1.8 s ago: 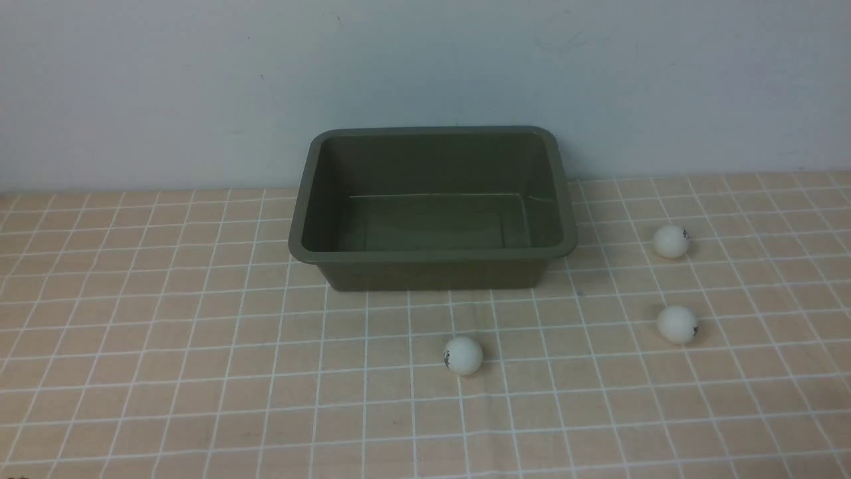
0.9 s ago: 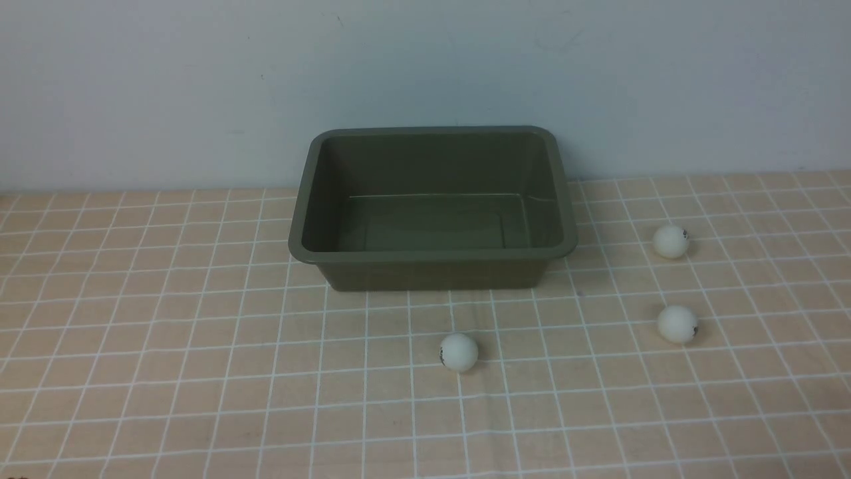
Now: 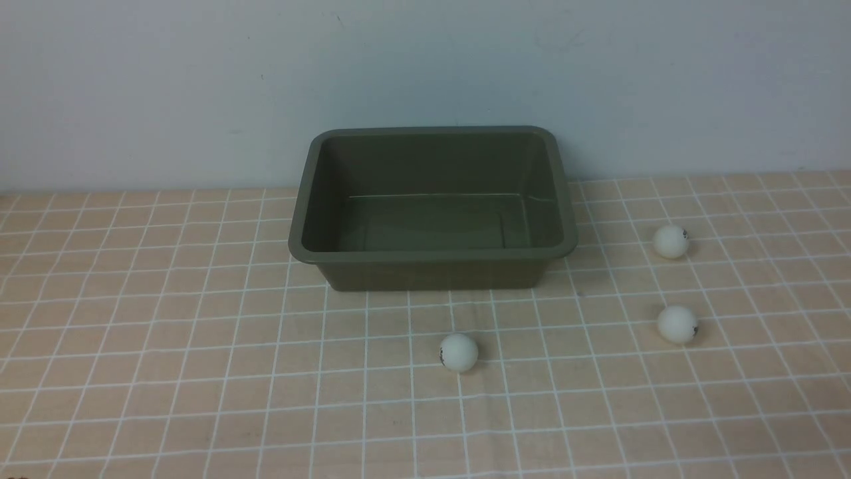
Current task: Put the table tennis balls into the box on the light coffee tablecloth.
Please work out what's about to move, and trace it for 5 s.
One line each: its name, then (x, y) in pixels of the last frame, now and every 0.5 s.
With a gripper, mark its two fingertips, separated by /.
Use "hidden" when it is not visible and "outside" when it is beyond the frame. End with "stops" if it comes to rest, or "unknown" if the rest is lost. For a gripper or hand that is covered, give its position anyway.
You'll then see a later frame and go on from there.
robot's right gripper: outside outside outside outside outside outside (718, 221)/(780, 221) (669, 187)/(722, 183) (658, 231)/(708, 220) (649, 243)/(697, 231) (650, 236)/(683, 228)

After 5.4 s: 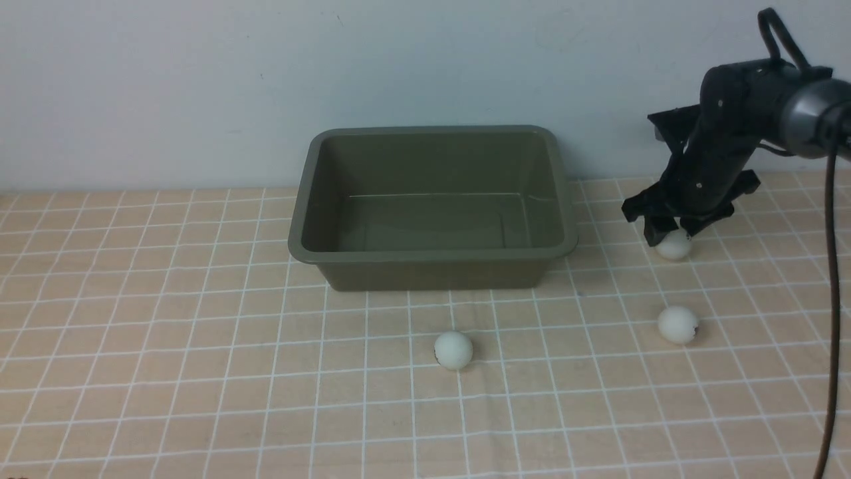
white table tennis ball: (673, 242) (620, 188) (548, 162) hidden (461, 263) (467, 263) (473, 261) (472, 261) (467, 261) (468, 261) (444, 261)
white table tennis ball: (678, 323) (678, 323) (678, 323) (678, 323) (678, 323) (678, 323) (678, 323) (678, 323) (683, 307) (604, 213) (534, 243)
robot's right gripper: (652, 239)/(682, 232) (623, 161)/(655, 160) (472, 186)/(499, 180) (458, 225)/(495, 209) (577, 91)/(630, 72) (691, 274)/(746, 257) (660, 315)/(708, 299) (653, 323)/(699, 305) (662, 320)/(695, 309) (607, 202)/(642, 196) (493, 226)/(529, 212)

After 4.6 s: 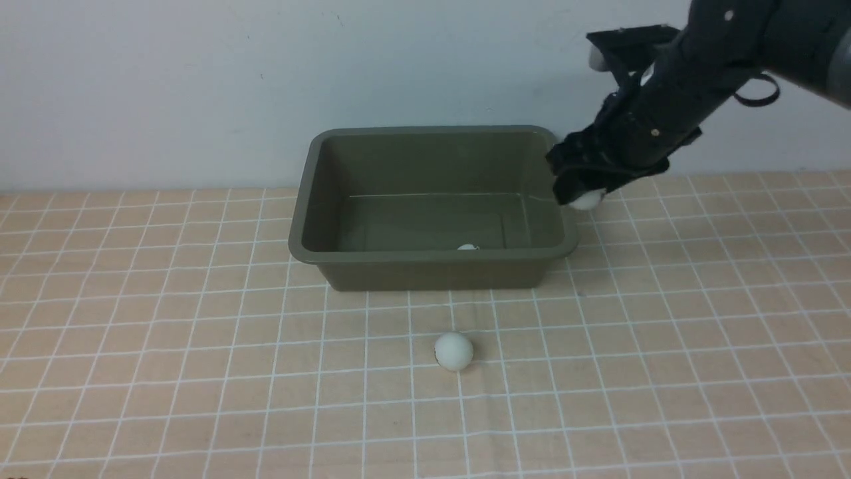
white table tennis ball: (468, 261) (437, 261) (346, 263) hidden hidden (387, 262) hidden hidden hidden hidden hidden
white table tennis ball: (584, 190) (521, 257) hidden hidden hidden hidden hidden hidden hidden hidden hidden
white table tennis ball: (453, 351) (453, 351) (453, 351) (453, 351) (453, 351) (453, 351) (453, 351) (453, 351) (453, 351) (427, 347) (444, 252)
robot's right gripper: (563, 196)/(596, 188) (488, 228)/(528, 212) (476, 200)/(523, 189) (366, 362)/(415, 331) (427, 345)/(473, 310) (443, 352)/(487, 318) (440, 364)/(483, 330) (429, 358)/(471, 324) (439, 361)/(471, 333) (414, 358)/(443, 337) (383, 233)/(413, 211)

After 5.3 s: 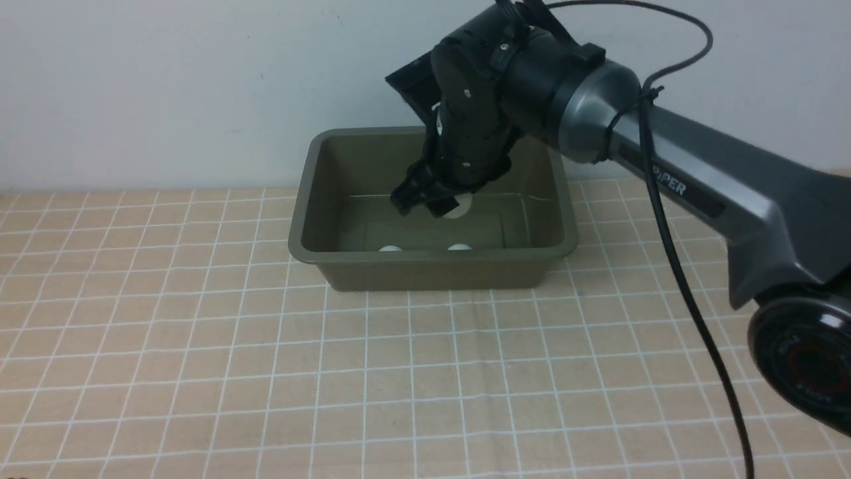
white table tennis ball: (459, 259) (463, 260) (458, 261) (441, 262) (451, 262) (462, 262) (472, 262) (472, 260) (463, 259) (455, 259) (455, 259)
white table tennis ball: (453, 201) (480, 209) (489, 220) (511, 193) stops
robot's right gripper: (434, 206)/(464, 186) (466, 214)/(495, 200) (463, 223)/(498, 206) (587, 24)/(628, 10) outside outside outside outside outside outside outside

